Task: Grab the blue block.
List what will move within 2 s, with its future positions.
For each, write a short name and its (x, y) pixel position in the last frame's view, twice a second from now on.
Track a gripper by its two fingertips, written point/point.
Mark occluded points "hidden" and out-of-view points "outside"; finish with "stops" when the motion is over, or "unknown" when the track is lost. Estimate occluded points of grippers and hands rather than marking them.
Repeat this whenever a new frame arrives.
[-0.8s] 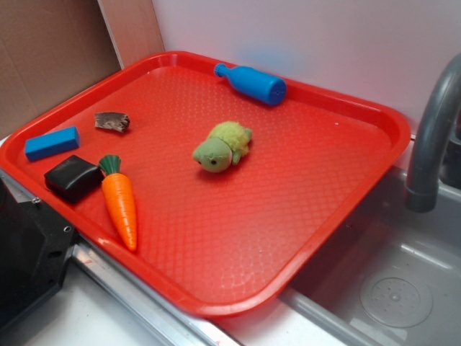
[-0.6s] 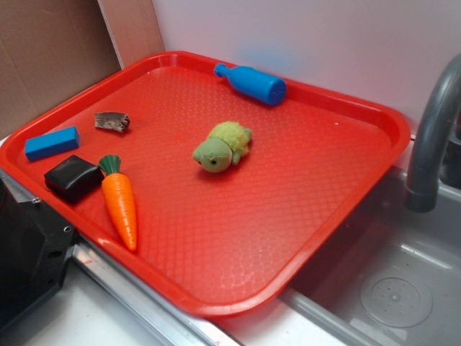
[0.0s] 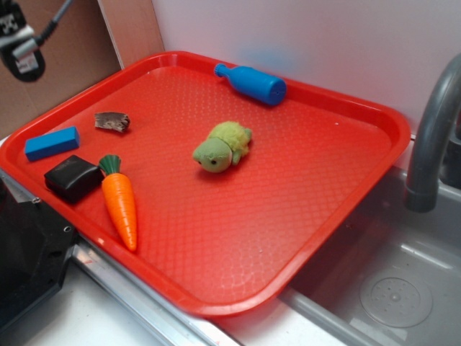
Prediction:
blue block: (52, 143) (52, 143) (52, 144) (54, 150) (56, 156)
black block: (73, 178) (73, 178) (74, 179) (77, 183) (79, 186)
robot's right gripper: (14, 31)/(38, 50) (44, 89)/(57, 113) (60, 116)/(73, 138) (82, 133)/(92, 153) (92, 123)/(100, 142)

